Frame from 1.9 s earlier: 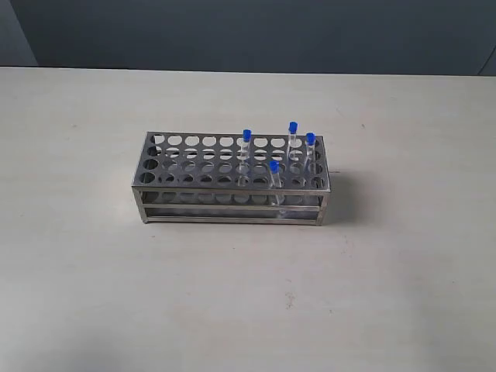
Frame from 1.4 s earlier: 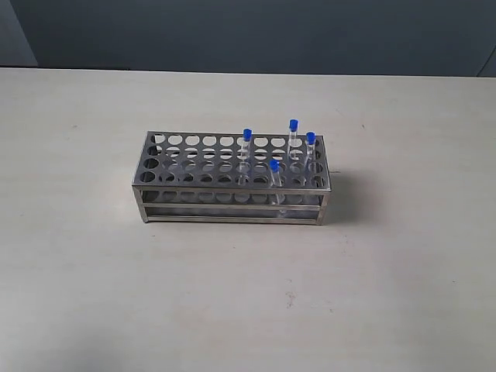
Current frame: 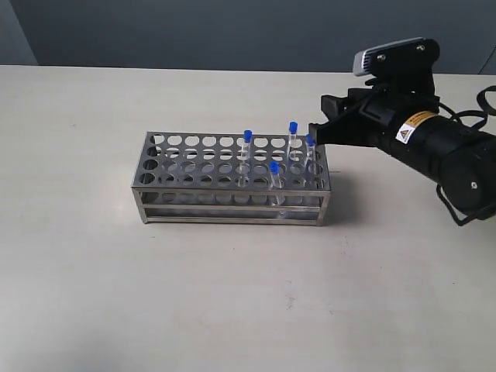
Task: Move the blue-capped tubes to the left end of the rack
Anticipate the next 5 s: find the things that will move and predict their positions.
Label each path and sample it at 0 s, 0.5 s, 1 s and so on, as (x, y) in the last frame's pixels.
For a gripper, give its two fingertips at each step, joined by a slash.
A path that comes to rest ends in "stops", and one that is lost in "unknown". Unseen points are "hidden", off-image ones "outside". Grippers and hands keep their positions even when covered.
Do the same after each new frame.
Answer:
blue-capped clear tube: (308, 159) (308, 159) (308, 159) (277, 140) (227, 108) (177, 76) (152, 91) (146, 119) (145, 113) (155, 126) (157, 134)
robot's right gripper: (324, 102)/(351, 94) (302, 129)/(326, 119) (296, 149)/(318, 139) (302, 141)/(310, 137) outside (145, 32)/(155, 25) (128, 74)/(138, 68) (125, 102)/(134, 96) (126, 97)/(135, 91) (139, 109)/(148, 103) (145, 123)/(153, 118)

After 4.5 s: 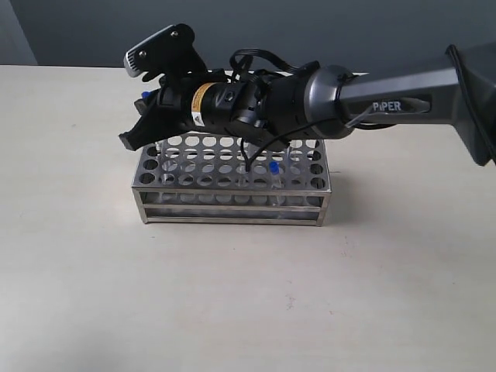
blue-capped clear tube: (155, 126) (157, 134) (160, 143) stops
blue-capped clear tube: (291, 147) (291, 147) (291, 147) (291, 147) (291, 147) (291, 147) (291, 147) hidden hidden (212, 49) (158, 101)
robot's right gripper: (139, 109)/(148, 103) (145, 123)/(153, 118) (149, 143)/(172, 127) (151, 30)/(185, 14) (257, 42)/(290, 28) (303, 94)/(333, 83) (289, 115)/(315, 105) (276, 132)/(300, 121) (287, 96)/(296, 92) (187, 19)/(197, 13) (127, 87)/(136, 81)

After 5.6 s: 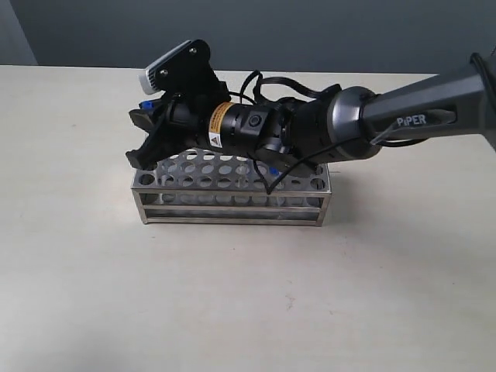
blue-capped clear tube: (153, 135) (150, 143) hidden (156, 162) stops
blue-capped clear tube: (244, 158) (244, 158) (244, 158) (244, 158) (244, 158) (244, 158) (244, 158) (244, 158) (245, 139) hidden (150, 139)
robot's right gripper: (132, 119)/(141, 113) (132, 136)/(145, 126) (143, 57)/(168, 42) (230, 92)/(253, 80) (227, 136)/(248, 124) (231, 135)/(252, 124) (236, 122)/(258, 110) (238, 140)/(259, 128) (238, 109)/(246, 104) (180, 55)/(190, 49) (124, 110)/(134, 103)

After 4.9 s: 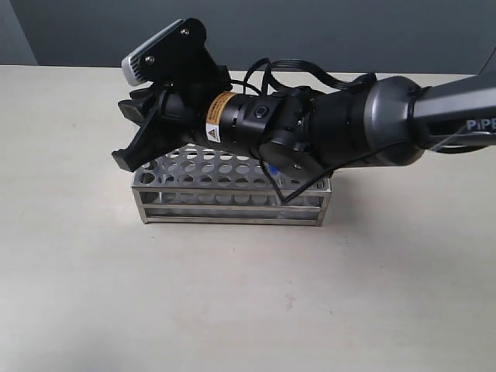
blue-capped clear tube: (150, 138) (150, 142) hidden hidden hidden (153, 136) hidden hidden hidden hidden (151, 174)
robot's right gripper: (123, 106)/(133, 98) (121, 113)/(131, 106) (124, 119)/(133, 111) (133, 145)/(141, 137) (135, 160)/(153, 144) (130, 102)/(133, 100) (145, 135)/(145, 135) (138, 164)/(138, 164) (131, 148)/(131, 148) (151, 132)/(151, 132) (154, 152)/(154, 152)

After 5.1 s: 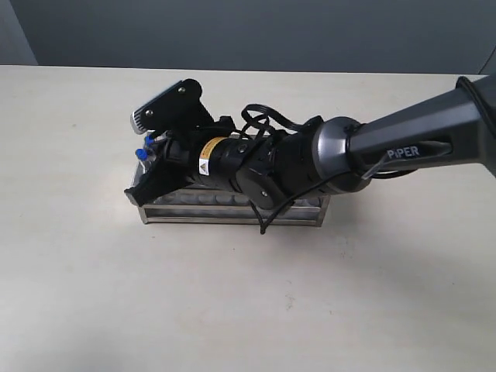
blue-capped clear tube: hidden (277, 189) (277, 189) (277, 189) (277, 189) (277, 189) (214, 170) (147, 150) hidden (146, 187) (139, 171)
robot's right gripper: (152, 152)/(152, 152) (172, 128)/(172, 128) (250, 78)/(250, 78) (260, 143)/(293, 126) (254, 171)/(282, 155) (261, 171)/(273, 164) (232, 73)/(242, 68) (114, 115)/(124, 108) (118, 161)/(127, 154) (122, 190)/(144, 171) (101, 116)/(112, 108)

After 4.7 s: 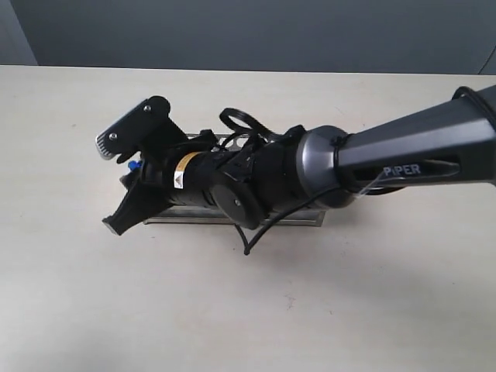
blue-capped clear tube: (146, 187) (135, 160) (136, 160) (144, 179) hidden hidden hidden hidden hidden (146, 186) (146, 186)
robot's right gripper: (122, 186)/(142, 169) (99, 109)/(111, 100) (110, 134)/(121, 126) (126, 177)/(141, 165) (121, 150)/(149, 130) (127, 138)/(128, 137) (120, 168)/(121, 168) (110, 37)/(111, 37) outside (431, 101)/(431, 101) outside

